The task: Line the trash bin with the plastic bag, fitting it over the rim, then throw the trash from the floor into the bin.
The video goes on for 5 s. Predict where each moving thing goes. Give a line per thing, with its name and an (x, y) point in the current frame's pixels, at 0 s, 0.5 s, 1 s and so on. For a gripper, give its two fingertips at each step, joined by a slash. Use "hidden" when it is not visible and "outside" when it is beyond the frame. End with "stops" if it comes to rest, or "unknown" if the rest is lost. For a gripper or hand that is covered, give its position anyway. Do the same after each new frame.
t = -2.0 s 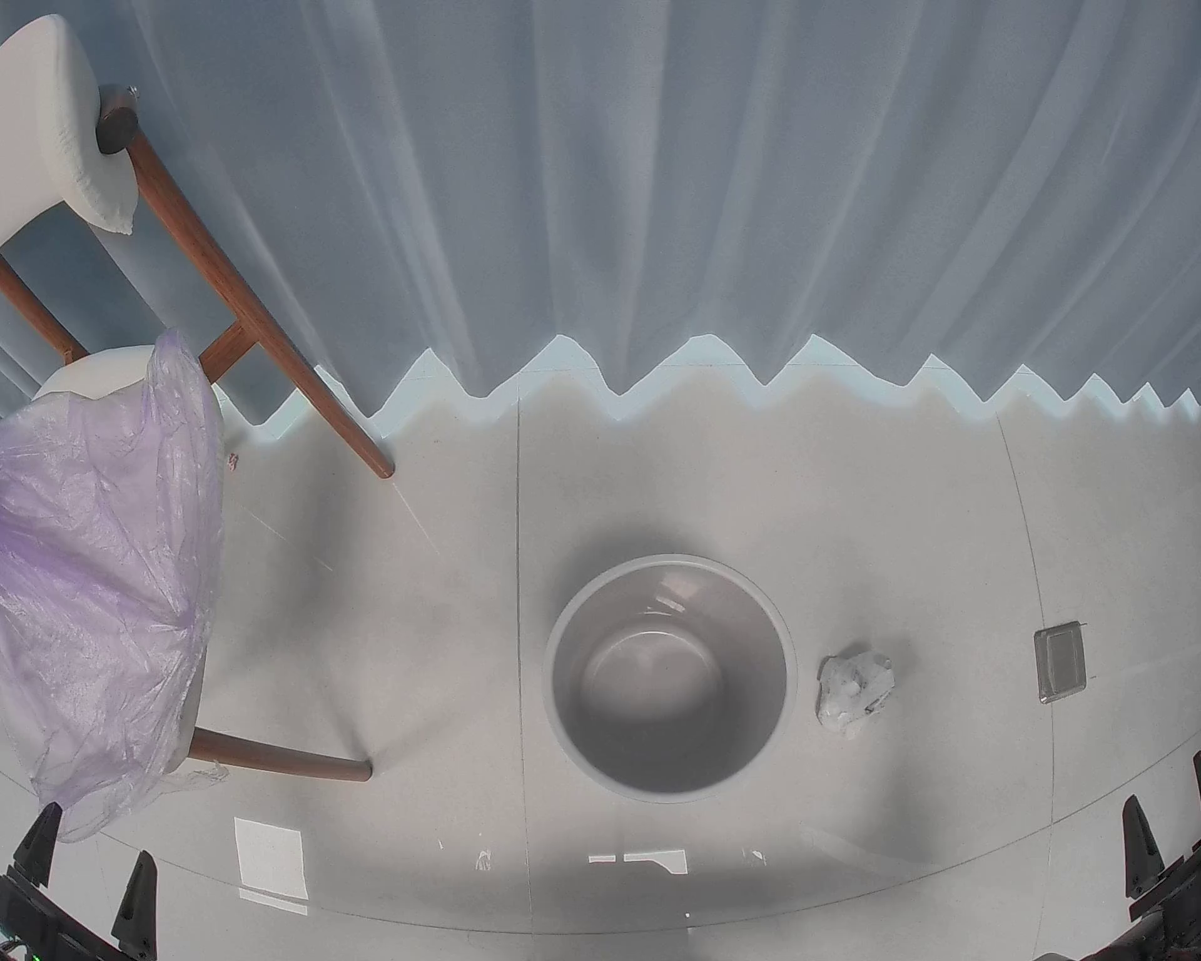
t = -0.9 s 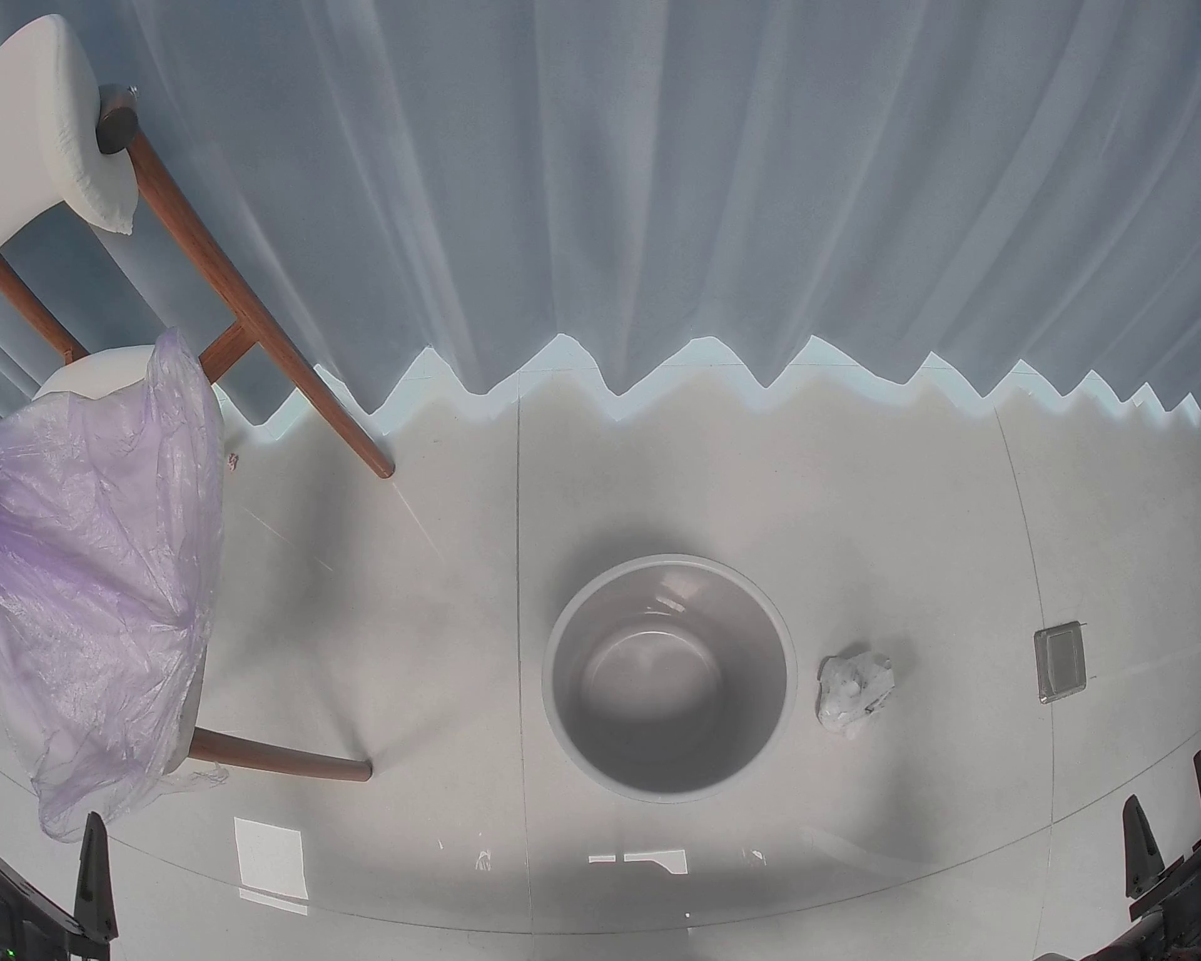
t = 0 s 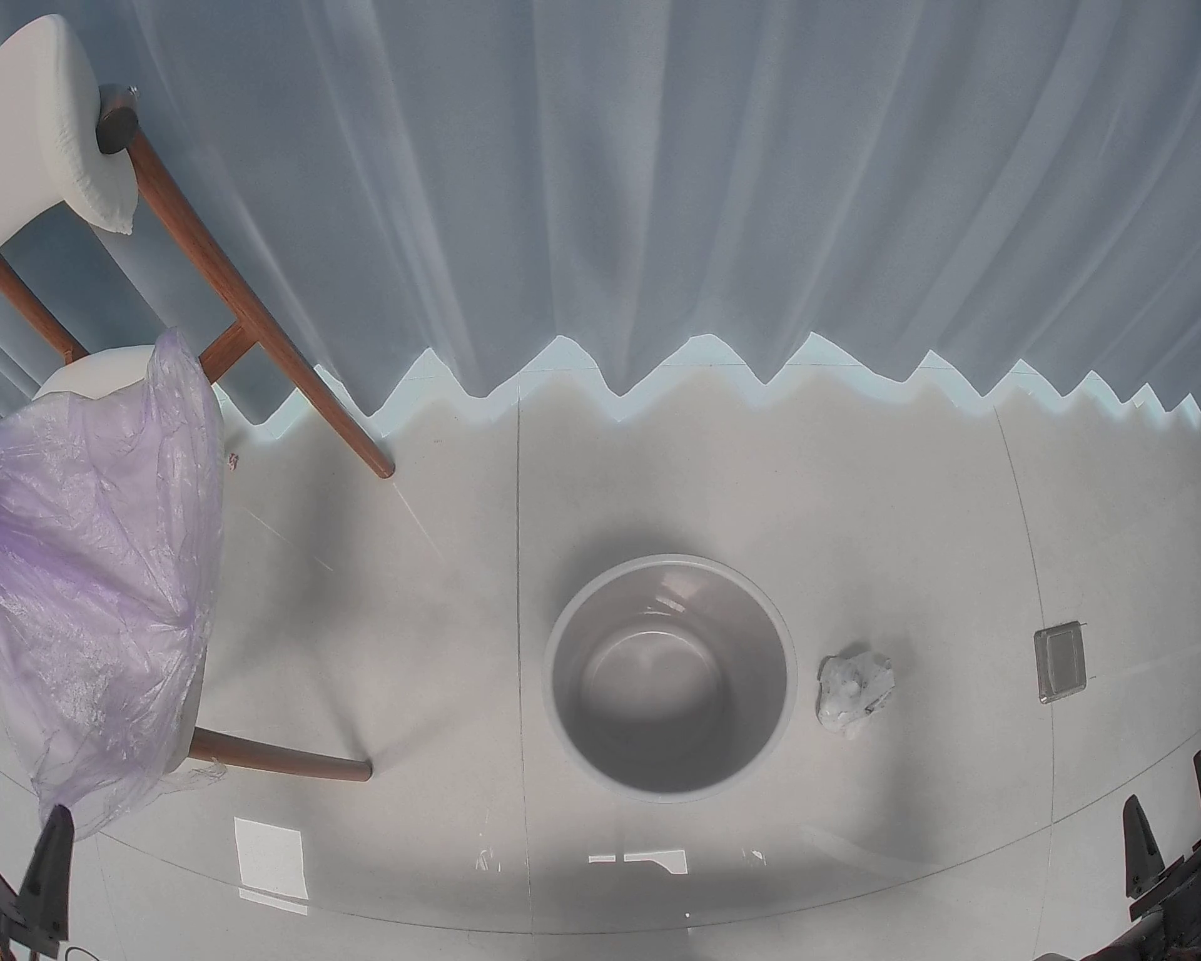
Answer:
purple plastic bag: (101, 578) (101, 578) (101, 578) (101, 578) (101, 578) (101, 578) (101, 578) (101, 578) (98, 571) (99, 565) (135, 572)
robot's left gripper: outside/(61, 809) outside/(80, 693) (88, 568)/(179, 706) (98, 542)/(192, 661) (88, 568)/(186, 668) (125, 560)/(221, 661) (132, 571)/(224, 671) (116, 579)/(209, 671) (147, 608)/(163, 622) (164, 608)/(169, 612) (228, 660)/(233, 664)

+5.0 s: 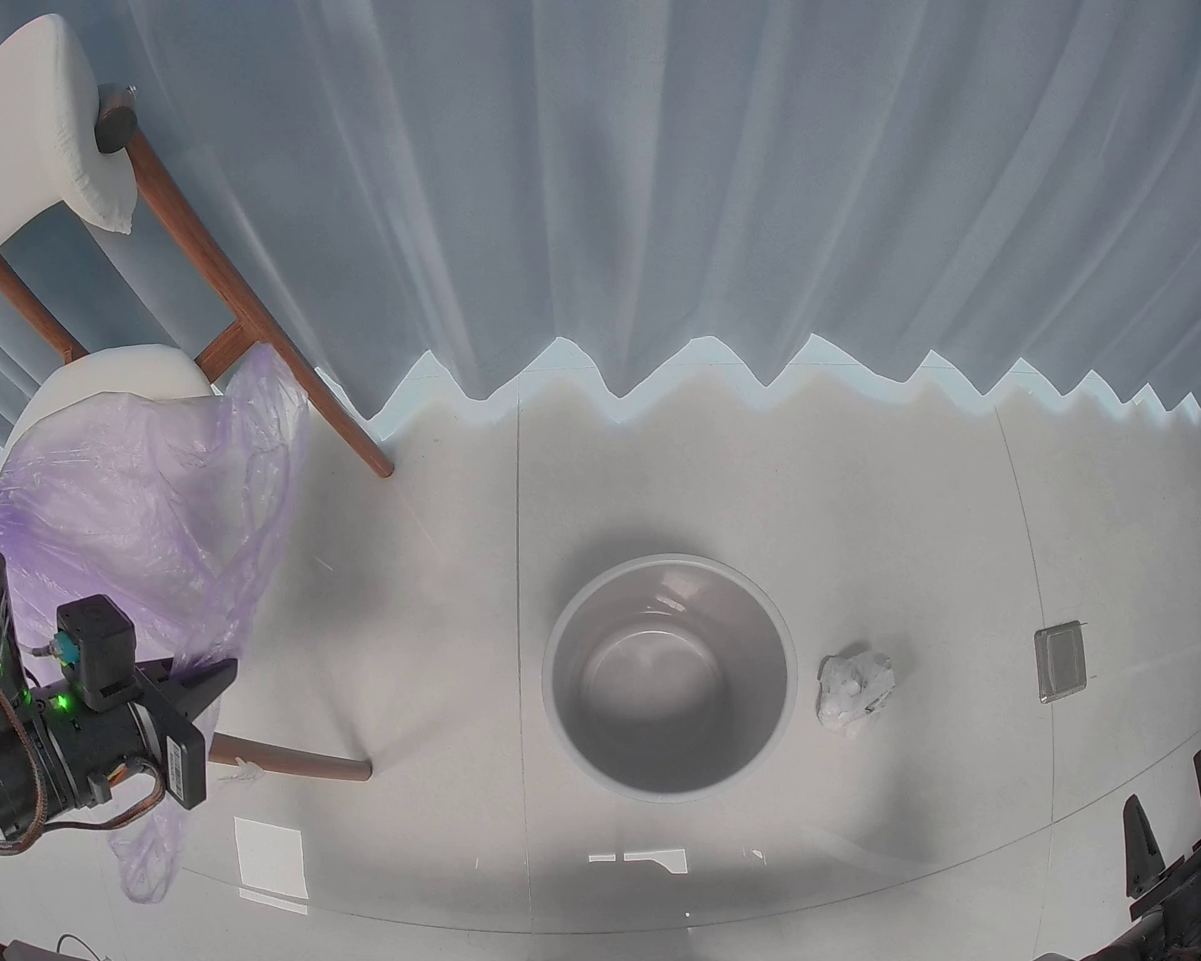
purple plastic bag: (135, 572) (161, 578) (172, 574) (216, 579) (265, 587) (299, 594) (373, 608) (448, 631) (452, 642) (518, 648) (636, 633)
robot's left gripper: (228, 660)/(233, 664) (246, 666)/(250, 669) (230, 615)/(233, 616) (292, 589)/(295, 589) (373, 558)/(376, 558) (406, 518)/(410, 518) (529, 535)/(534, 534) (637, 578)/(643, 578) (635, 590)/(641, 590) (684, 585)/(691, 585) (720, 634)/(727, 634)

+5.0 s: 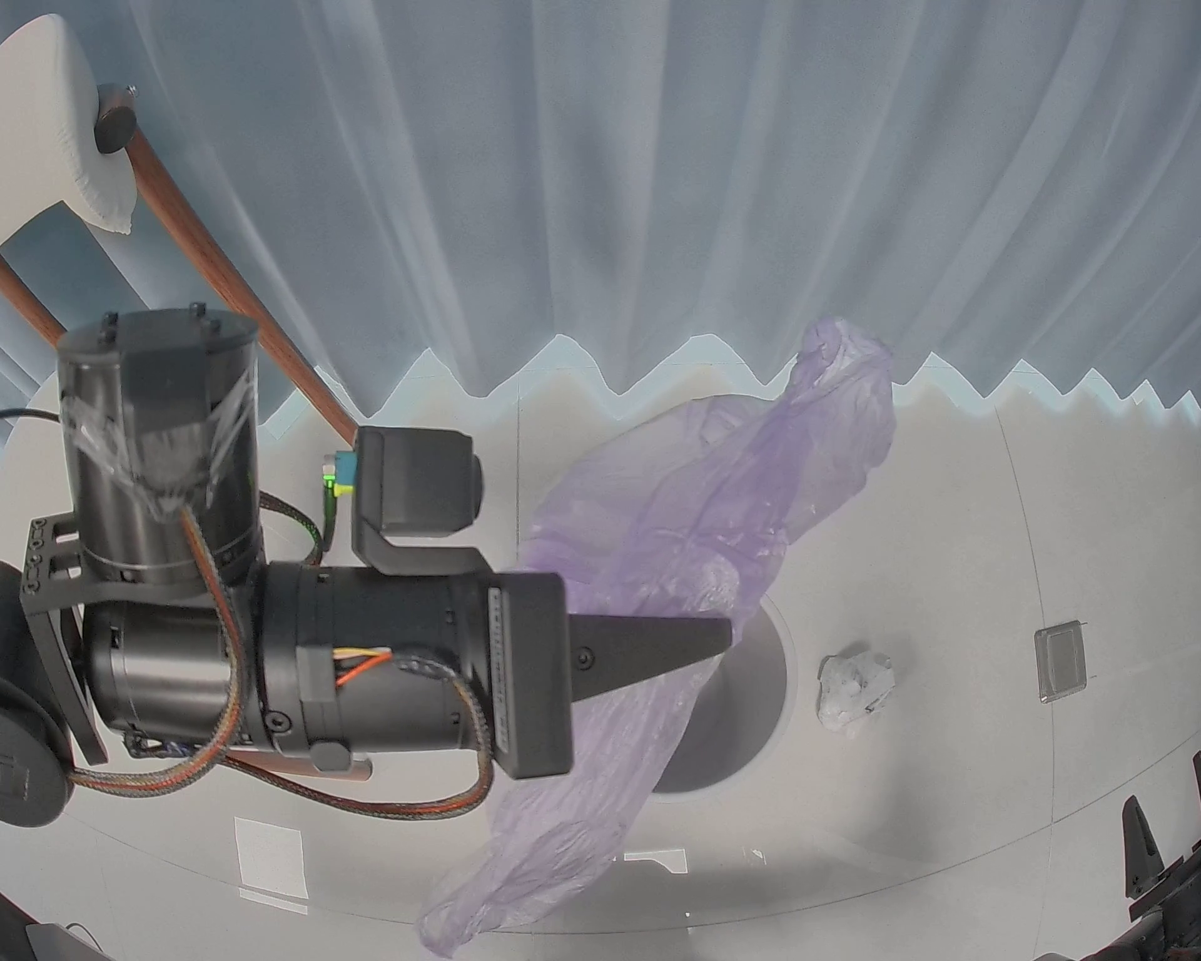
purple plastic bag: (636, 633) (644, 646) (638, 639) (632, 633) (644, 646) (656, 660) (656, 667) (640, 664) (637, 668) (647, 694) (663, 707)
robot's left gripper: (720, 634)/(727, 634) (712, 635)/(719, 635) (706, 600)/(713, 600) (691, 590)/(698, 590) (717, 569)/(724, 569) (741, 582)/(748, 582) (737, 580)/(744, 581) (711, 584)/(718, 584) (712, 585)/(720, 586) (701, 613)/(708, 615) (742, 634)/(749, 636)

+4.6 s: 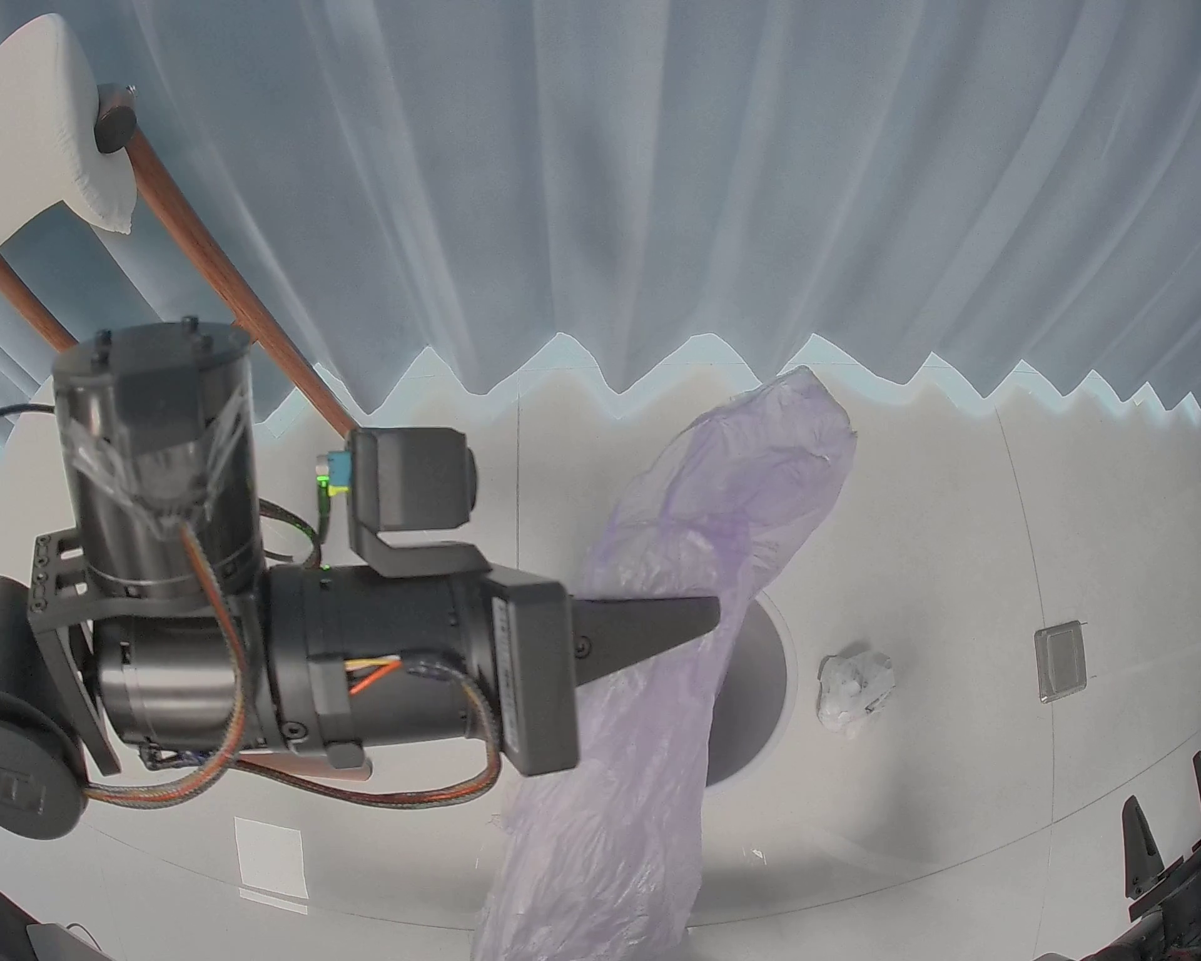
purple plastic bag: (649, 700) (666, 709) (681, 717) (676, 717) (672, 719) (668, 720) (672, 723) (681, 726) stops
robot's left gripper: (708, 612)/(715, 613) (746, 642)/(753, 643) (746, 667)/(752, 669) (730, 679)/(736, 681) (691, 702)/(697, 704) (678, 696)/(684, 698) (692, 731)/(698, 734) (677, 777)/(682, 781) (664, 795)/(668, 799) (660, 815)/(664, 820) (648, 814)/(651, 819)
robot's right gripper: (1132, 802)/(1196, 762) (1132, 802)/(1196, 762) (1132, 802)/(1196, 762) (1132, 802)/(1196, 762) (1131, 803)/(1195, 762) (1127, 808)/(1192, 763) (1127, 807)/(1192, 763) (1189, 740)/outside (1120, 590)/(1136, 646) (890, 629)/(950, 702) (787, 661)/(865, 722)

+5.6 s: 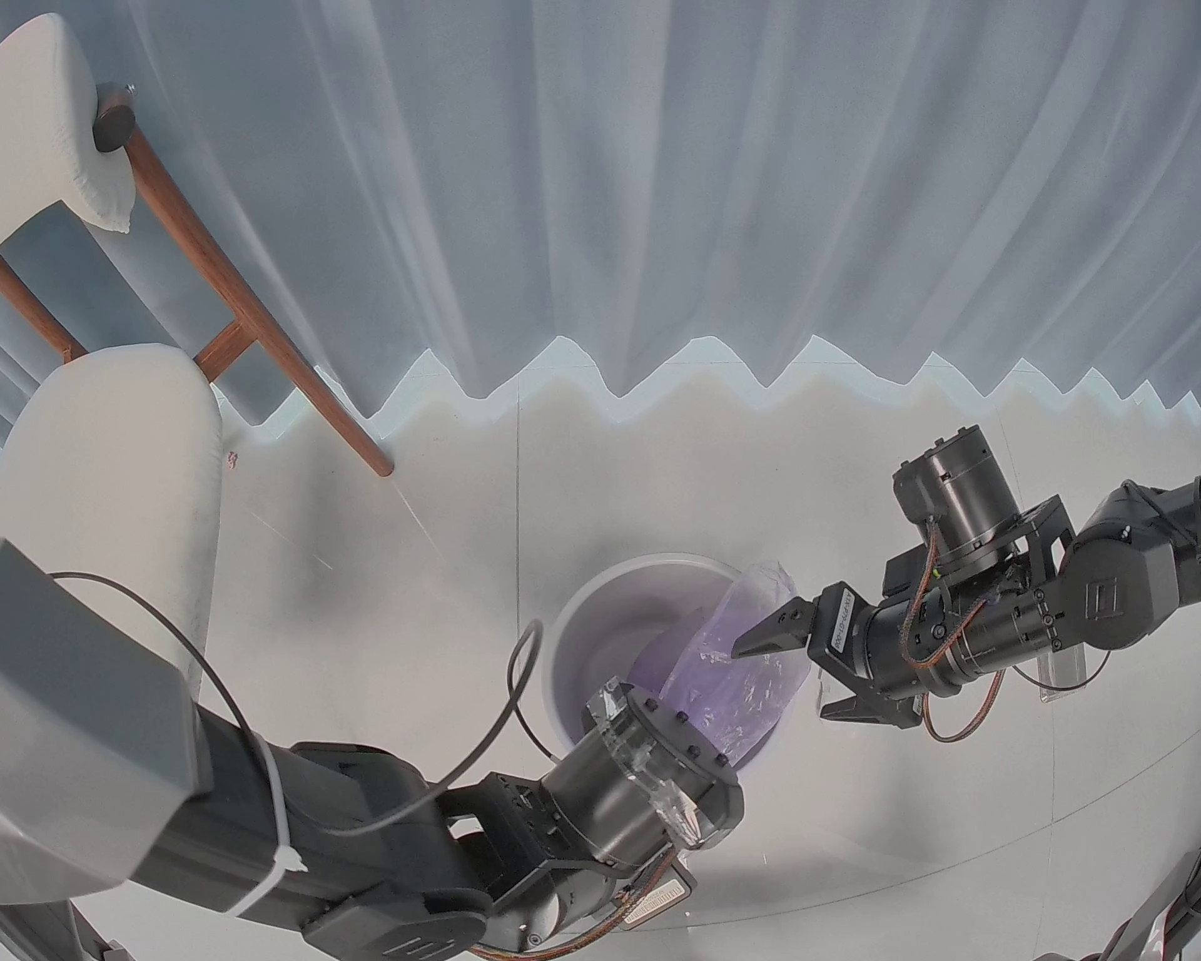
purple plastic bag: (685, 732) (687, 734) (688, 734) (691, 733) (705, 732) (709, 735) (712, 736) (716, 727) (715, 702) (698, 647) (698, 642)
robot's left gripper: (652, 817)/(656, 821) (651, 816)/(654, 821) (636, 804)/(640, 809) (620, 790)/(667, 843) (470, 832)/(558, 917) (476, 803)/(561, 875) (528, 807)/(617, 854) (593, 807)/(597, 808) (581, 771)/(585, 771) (610, 606)/(616, 605) (590, 644)/(595, 644)
robot's right gripper: (741, 657)/(828, 716) (753, 709)/(844, 758) (758, 729)/(807, 753) (779, 729)/(784, 731) (817, 719)/(822, 721) (831, 714)/(835, 716) (835, 719)/(840, 721) (836, 724)/(841, 726) (850, 655)/(854, 657) (822, 523)/(826, 525) (788, 584)/(792, 585)

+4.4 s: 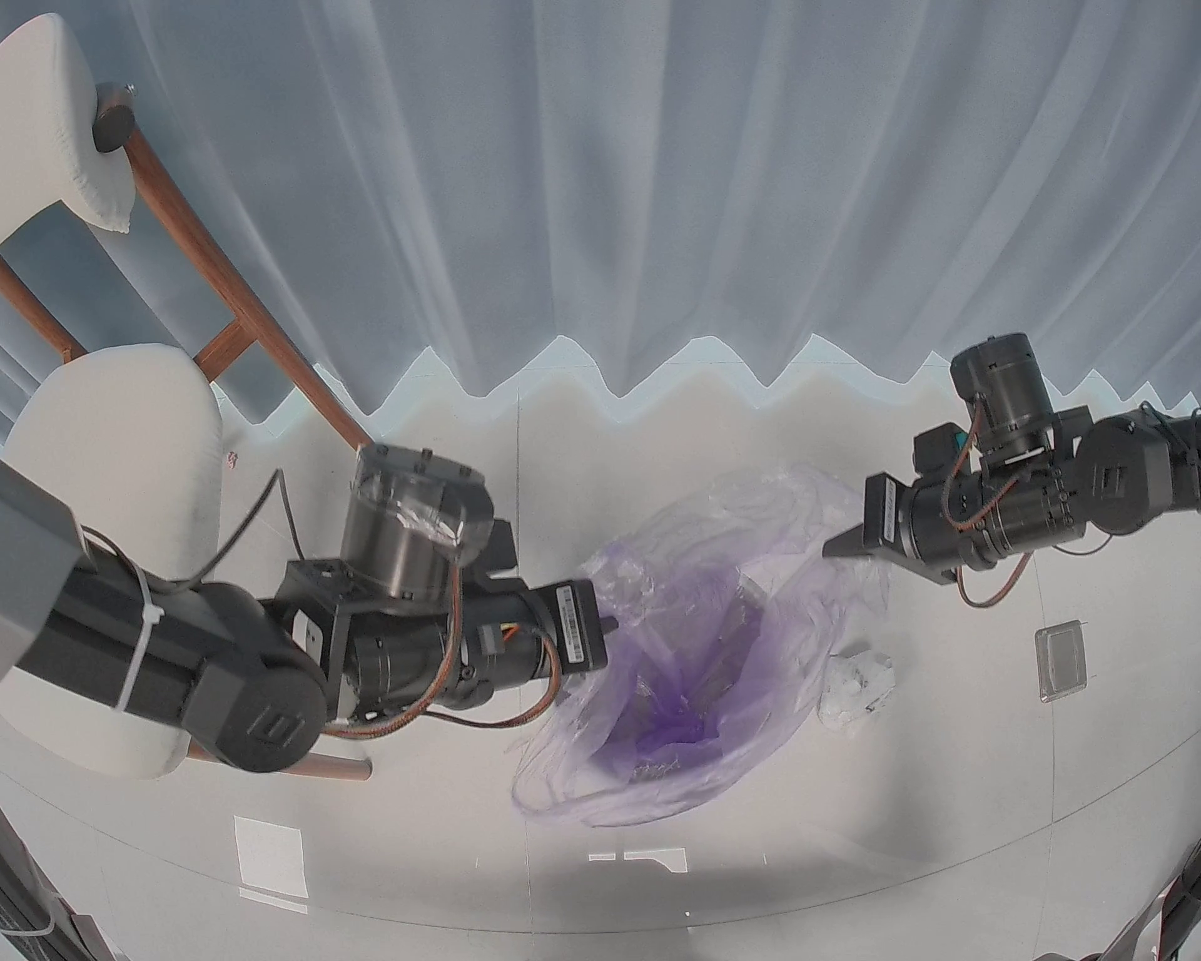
purple plastic bag: (698, 648) (698, 643) (698, 639) (698, 634) (697, 648) (699, 651) (706, 648) (709, 642) (692, 619) (679, 601) (678, 621)
robot's left gripper: (610, 624)/(615, 623) (597, 629)/(602, 628) (573, 677)/(578, 677) (588, 627)/(593, 626) (610, 633)/(615, 632) (635, 645)/(640, 645) (631, 640)/(637, 639) (597, 630)/(602, 629) (483, 678)/(488, 677) (502, 625)/(507, 623) (481, 688)/(485, 686)
robot's right gripper: (830, 556)/(835, 558) (794, 552)/(798, 554) (791, 601)/(795, 602) (810, 511)/(818, 517) (815, 543)/(860, 621) (774, 527)/(826, 609) (755, 586)/(819, 624) (801, 633)/(805, 635) (849, 616)/(853, 618) (823, 543)/(826, 545) (824, 590)/(827, 592)

